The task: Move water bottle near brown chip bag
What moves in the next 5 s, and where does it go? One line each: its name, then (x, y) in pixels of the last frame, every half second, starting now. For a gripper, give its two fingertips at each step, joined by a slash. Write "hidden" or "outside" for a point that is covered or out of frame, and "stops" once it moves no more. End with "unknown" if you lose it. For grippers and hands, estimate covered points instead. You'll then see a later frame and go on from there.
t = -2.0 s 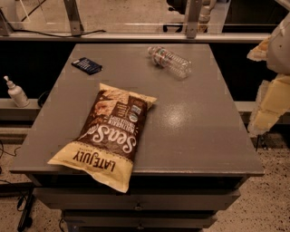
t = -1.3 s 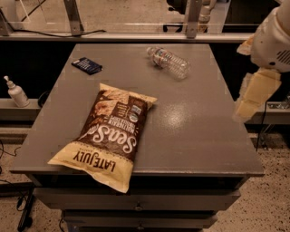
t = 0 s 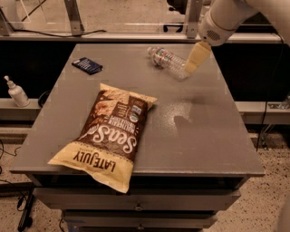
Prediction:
clear plastic water bottle: (170, 63) (170, 63) (170, 62) (170, 61) (169, 61) (175, 59) (180, 58) (188, 68) (195, 83) (199, 99) (198, 109)
robot gripper with yellow fingers: (185, 75)/(199, 43) (174, 69)/(187, 42) (164, 68)/(179, 43) (160, 70)/(175, 48) (164, 72)/(174, 57) (171, 72)/(180, 56) (177, 71)/(185, 55) (188, 81)/(195, 63) (197, 97)/(203, 78) (201, 114)/(206, 92) (202, 125)/(204, 102)

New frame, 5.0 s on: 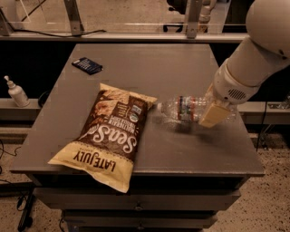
clear plastic water bottle: (198, 109) (190, 117) (181, 125) (170, 127) (164, 128) (167, 130) (183, 134) (183, 137) (183, 132) (183, 131) (183, 129)
robot gripper with yellow fingers: (202, 125)/(204, 102) (195, 134)/(197, 109) (186, 141)/(188, 116) (174, 144)/(178, 117) (169, 146)/(173, 119) (169, 152)/(172, 116) (175, 169)/(174, 105) (176, 167)/(175, 103) (178, 164)/(176, 101) (200, 138)/(202, 81) (221, 113)/(228, 62)

